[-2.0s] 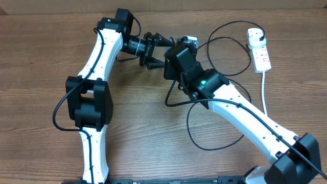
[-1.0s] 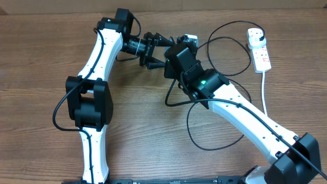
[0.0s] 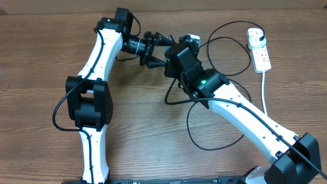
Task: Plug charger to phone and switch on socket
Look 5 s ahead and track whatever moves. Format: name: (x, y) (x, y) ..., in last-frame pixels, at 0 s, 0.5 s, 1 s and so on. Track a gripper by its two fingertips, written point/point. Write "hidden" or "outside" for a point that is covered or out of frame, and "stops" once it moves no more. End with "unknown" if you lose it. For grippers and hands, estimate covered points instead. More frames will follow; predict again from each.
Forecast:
Galaxy smartphone: (174, 51) (179, 45) (183, 33) (189, 24) (189, 19) (181, 21) (172, 24) (164, 27) (160, 28) stops
robot's left gripper: (170, 62)/(175, 47) (166, 53)/(173, 34) (136, 52)/(141, 33) (121, 57)/(134, 55) (101, 60)/(116, 49) (158, 38)/(161, 19) (162, 37)/(161, 17) (160, 38)/(159, 22) (160, 36)/(159, 23) (159, 34)/(159, 24) (159, 33)/(159, 26)
robot's right gripper: (176, 60)/(176, 60) (178, 60)/(178, 60) (189, 43)/(189, 43) (200, 24)/(200, 24) (202, 23)/(202, 23) (185, 30)/(185, 30) (178, 31)/(178, 31) (165, 32)/(165, 32) (168, 33)/(168, 33) (166, 34)/(166, 34) (166, 36)/(166, 36)

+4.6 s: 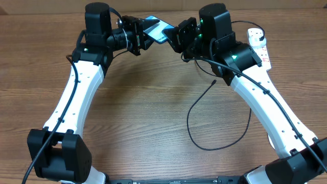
Galaxy smartphone: (159, 30) (158, 29) (157, 29) (156, 29) (143, 62) (157, 71) (163, 73) stops
robot's left gripper: (159, 34)/(159, 24) (159, 33)/(159, 26) (159, 30)/(159, 30) (153, 29)/(153, 28) (145, 63)/(145, 63) (159, 72)/(159, 72) (164, 74)/(165, 74) stops
robot's right gripper: (166, 35)/(166, 35) (166, 36)/(166, 36) (164, 30)/(167, 40) (162, 30)/(176, 52) (207, 62)/(230, 77) (213, 81)/(226, 88) (215, 79)/(222, 85) (213, 83)/(219, 88) (212, 83)/(218, 87) stops

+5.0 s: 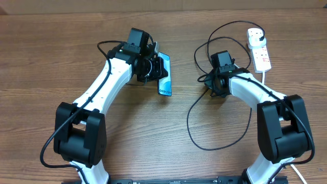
Galaxy smartphone: (164, 74) (164, 74) (166, 73) (169, 65) (161, 44) (151, 43) (154, 44) (158, 46) (161, 47) stops
black charger cable: (224, 78) (224, 78) (224, 78) (222, 79) (220, 81) (217, 82) (214, 82) (213, 80) stops
robot's left gripper: (165, 75)/(165, 75) (165, 74)/(165, 74) (165, 74)/(165, 74) (176, 66)/(176, 66) (158, 41)/(158, 41) (154, 42)/(154, 42) (159, 45)/(159, 45) (162, 46)/(162, 45) (165, 46)/(165, 46) stops
robot's right gripper: (211, 83)/(216, 87) (211, 84)/(213, 85) (211, 85)/(211, 85) (205, 83)/(205, 83) (188, 88)/(188, 88) (173, 98)/(173, 98) (166, 93)/(166, 93) (165, 86)/(165, 86) (164, 83)/(164, 83) stops

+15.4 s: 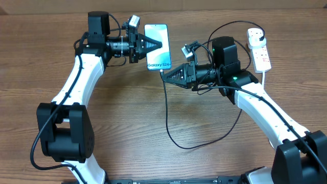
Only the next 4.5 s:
robot's right gripper: (164, 79)/(164, 79) (164, 78)/(164, 78) (163, 79)/(163, 79) (162, 78)/(162, 78) (162, 78)/(162, 78) (162, 77)/(162, 77) (162, 76)/(162, 76) (161, 76)/(161, 76) (161, 75)/(161, 75) (157, 73)/(157, 73)

